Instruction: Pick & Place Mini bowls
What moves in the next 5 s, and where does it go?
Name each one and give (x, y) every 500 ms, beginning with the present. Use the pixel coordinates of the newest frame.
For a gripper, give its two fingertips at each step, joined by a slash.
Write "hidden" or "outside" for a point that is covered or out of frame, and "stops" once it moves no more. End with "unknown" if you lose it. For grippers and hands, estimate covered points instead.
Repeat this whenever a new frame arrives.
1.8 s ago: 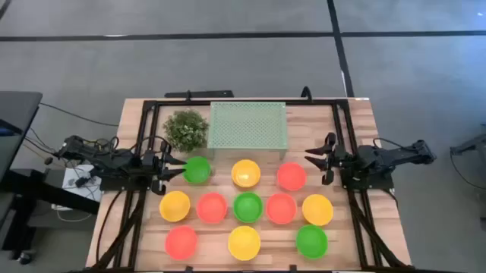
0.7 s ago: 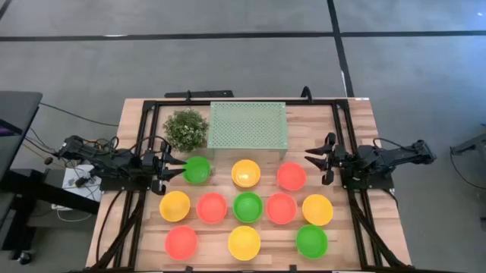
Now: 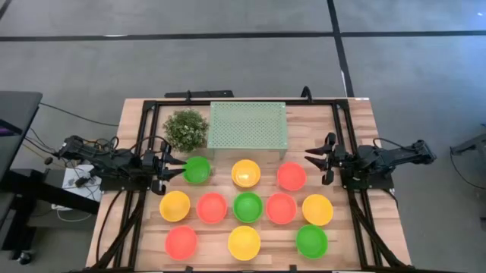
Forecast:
robot's left gripper: (186, 164)/(186, 170) (186, 164)/(186, 170) (186, 164)/(186, 170) (186, 164)/(186, 170) (186, 164)/(186, 170) (186, 164)/(186, 170) (186, 164)/(186, 170) (186, 164)/(186, 170) (186, 164)/(186, 169) (185, 161)/(185, 167) (188, 153)/(189, 158)

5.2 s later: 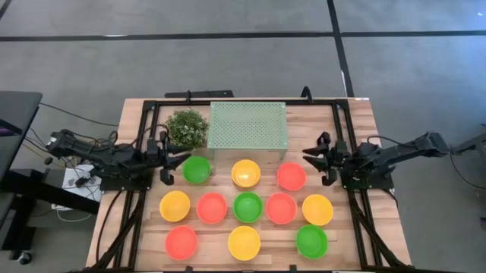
red mini bowl: (292, 176) (292, 176) (292, 176) (292, 176) (292, 176) (285, 171) (276, 175) (274, 149) (273, 128) (277, 123) (277, 123)
robot's left gripper: (192, 149)/(193, 154) (206, 156)/(207, 162) stops
robot's right gripper: (301, 158)/(300, 153) (277, 174)/(278, 169) (281, 180)/(283, 176) (279, 183)/(281, 179) (275, 185)/(278, 181) (276, 184)/(277, 182) (272, 185)/(272, 185) (271, 162)/(271, 162) (271, 138)/(271, 138) stops

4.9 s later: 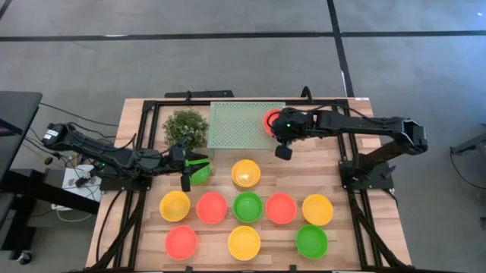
robot's left gripper: (208, 157)/(209, 163) (208, 157)/(209, 163) (208, 157)/(209, 163) (210, 168)/(209, 173) (210, 175)/(209, 180) (221, 174)/(220, 180) (231, 182)/(230, 187) (238, 178)/(237, 183) (237, 181)/(235, 186) (233, 181)/(232, 186) (234, 184)/(234, 184)
robot's right gripper: (273, 136)/(273, 135) (273, 137)/(274, 134) (267, 137)/(268, 132) (275, 152)/(275, 145) (298, 166)/(300, 160) (298, 167)/(300, 161) (293, 176)/(294, 170) stops

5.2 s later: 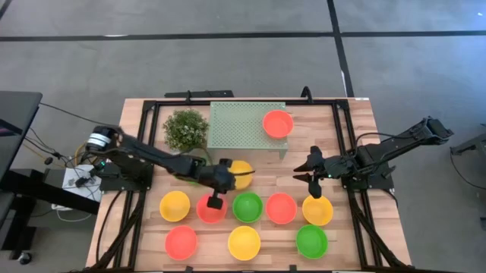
yellow mini bowl: (238, 174) (236, 154) (238, 134) (240, 121) (242, 122) stops
robot's left gripper: (235, 188)/(235, 189) (235, 171)/(235, 172) (241, 143)/(241, 144) (242, 135)/(242, 136) (243, 135)/(243, 136) (244, 137)/(244, 138) (248, 136)/(248, 137) (249, 141)/(249, 142) (228, 162)/(228, 168) (201, 188)/(202, 193) (195, 182)/(196, 187)

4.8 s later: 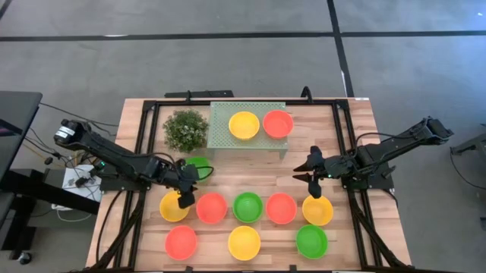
green mini bowl: (196, 170) (197, 165) (197, 165) (197, 164) (196, 163) (209, 167) (216, 151) (216, 132) (216, 128) (217, 122) (218, 121)
robot's left gripper: (195, 184)/(197, 189) (194, 180)/(195, 184) (196, 182)/(196, 182) (197, 179)/(198, 181) (194, 174)/(195, 180) (210, 182)/(210, 182) (218, 167)/(218, 168) (220, 144)/(220, 144) (218, 142)/(218, 142) (220, 135)/(220, 135) (222, 132)/(222, 134)

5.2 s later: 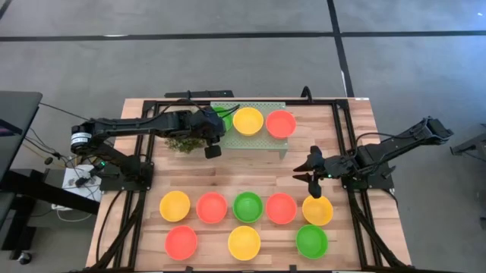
green mini bowl: (248, 207) (248, 207) (248, 207) (248, 207) (248, 207) (246, 202) (238, 170) (229, 138) (220, 113) (217, 114) (217, 117)
robot's left gripper: (223, 131)/(224, 135) (222, 137)/(222, 142) (224, 183)/(224, 188) (235, 208)/(234, 213) (237, 216)/(235, 221) (240, 213)/(239, 216) (243, 199)/(243, 199) (232, 148)/(232, 148) (226, 125)/(226, 125) (224, 127)/(224, 127) (224, 128)/(224, 129)
robot's right gripper: (293, 177)/(294, 171) (293, 177)/(294, 171) (289, 177)/(290, 171) (283, 177)/(284, 171) (280, 179)/(281, 174) (281, 188)/(280, 183) stops

